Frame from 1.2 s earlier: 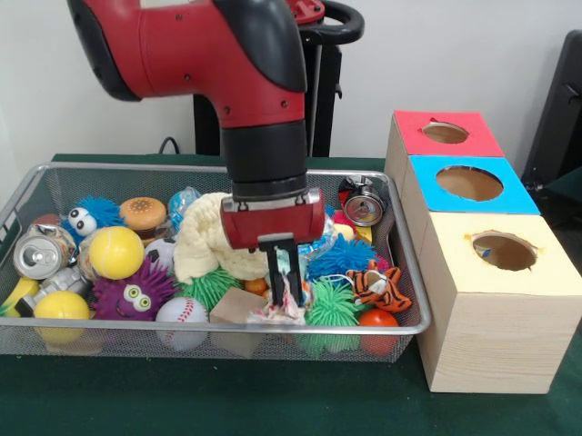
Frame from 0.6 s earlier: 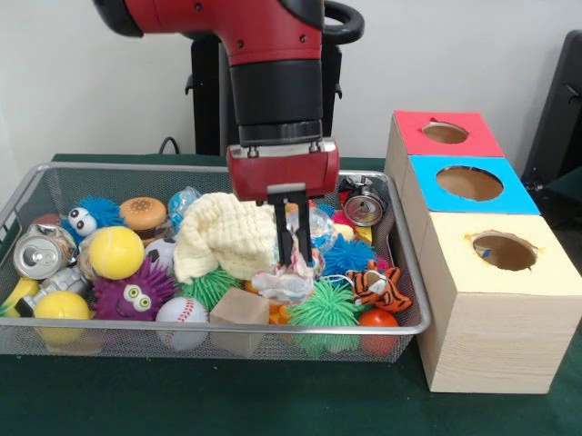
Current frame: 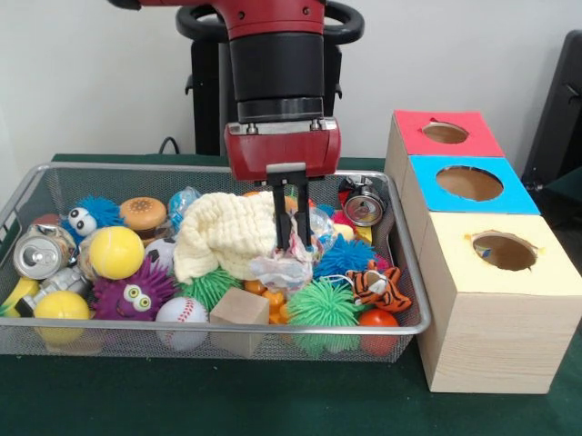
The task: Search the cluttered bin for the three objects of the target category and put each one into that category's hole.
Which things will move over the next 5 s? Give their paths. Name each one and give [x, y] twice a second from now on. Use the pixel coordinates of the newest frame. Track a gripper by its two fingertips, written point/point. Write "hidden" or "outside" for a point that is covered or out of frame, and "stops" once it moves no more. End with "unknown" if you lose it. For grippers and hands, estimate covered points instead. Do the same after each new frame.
crumpled multicolored paper: [285, 265] [298, 259] [349, 259] [398, 256] [435, 248] [452, 242] [469, 239] [489, 235] [499, 235] [497, 236] [485, 240]
gripper: [292, 247]/[292, 247] [309, 245]/[309, 245] [350, 244]/[350, 244] [407, 241]/[407, 241] [448, 235]/[448, 235] [472, 232]/[472, 232] [495, 228]/[495, 228] [512, 224]/[512, 224] [521, 223]/[521, 223] [516, 224]/[516, 224] [492, 228]/[492, 228]

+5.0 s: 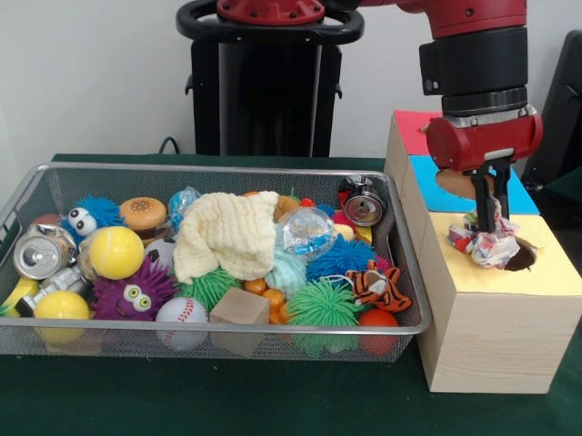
crumpled multicolored paper: [485, 240] [483, 240] [484, 240] [485, 241] [490, 236] [491, 237] [491, 238] [491, 233] [492, 233] [492, 233] [496, 235]
gripper: [494, 228]/[494, 228] [490, 229]/[490, 229] [488, 230]/[488, 230] [490, 231]/[490, 231] [498, 229]/[466, 236] [496, 231]/[463, 238] [493, 234]/[461, 242] [496, 215]/[463, 222] [502, 191]/[468, 198] [503, 188]/[468, 195] [492, 190]/[480, 192]

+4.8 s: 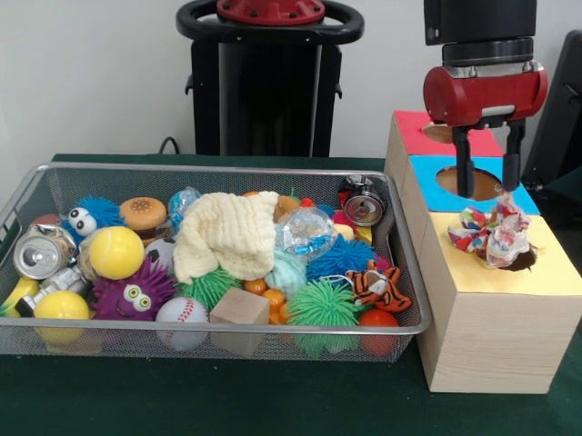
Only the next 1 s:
crumpled multicolored paper: [492, 233] [503, 237] [504, 238]

